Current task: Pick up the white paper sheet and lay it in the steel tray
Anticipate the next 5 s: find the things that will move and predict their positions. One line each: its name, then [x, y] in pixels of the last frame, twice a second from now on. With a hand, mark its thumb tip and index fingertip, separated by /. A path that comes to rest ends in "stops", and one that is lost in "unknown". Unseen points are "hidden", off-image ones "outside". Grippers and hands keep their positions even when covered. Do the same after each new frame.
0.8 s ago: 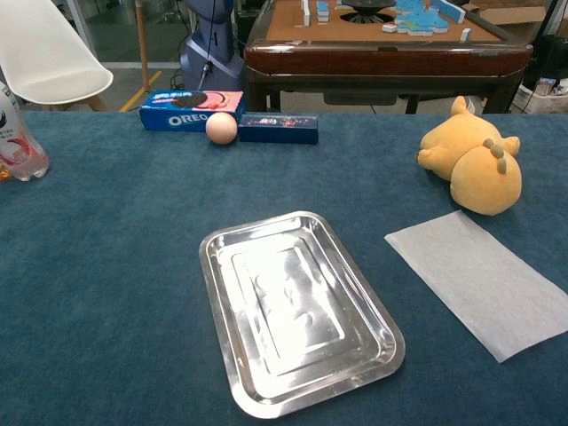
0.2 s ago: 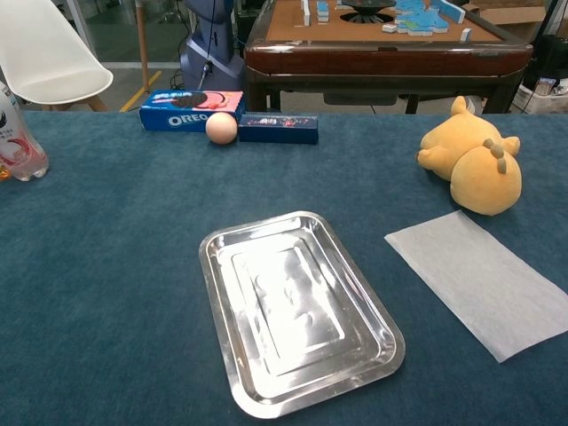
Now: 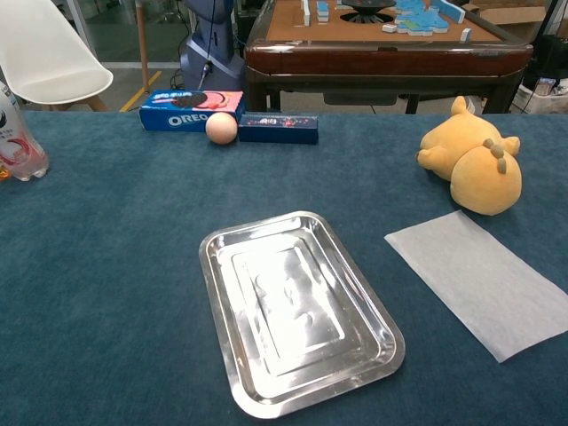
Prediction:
white paper sheet: [482, 281] [482, 281] [482, 281] [482, 281] [480, 280] [478, 275] [476, 264] [477, 250] [468, 223] [434, 197] [390, 177]
silver five-fingered robot hand: outside outside [566, 333]/[556, 276] [551, 352]/[524, 299] [528, 351]/[501, 301] [504, 340]/[483, 298] [496, 309]/[490, 293] [500, 272]/[499, 268] [473, 217]/[475, 212] [417, 177]/[418, 171] [363, 151]/[365, 143]

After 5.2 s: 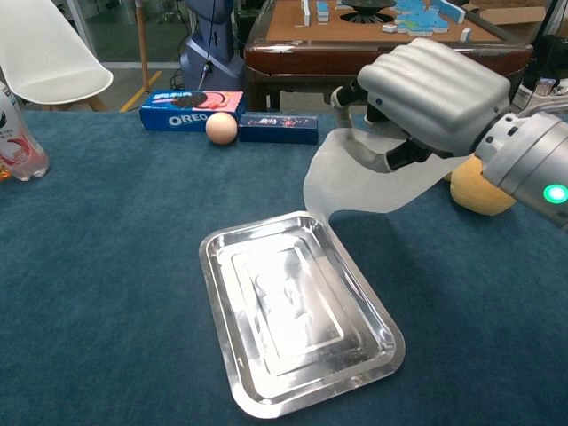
white paper sheet: [373, 170] [342, 165] [300, 187] [299, 228] [302, 253] [305, 263] [305, 278] [300, 298] [297, 304] stops
silver five-fingered robot hand: [344, 141]/[346, 131] [315, 123]/[318, 111] [265, 173]/[267, 163] [265, 219]/[268, 211] [277, 245]/[282, 238] [284, 273]/[283, 252] [312, 320]/[262, 248] [321, 330]/[256, 243] [351, 294]/[304, 216] [433, 229]/[443, 191] outside

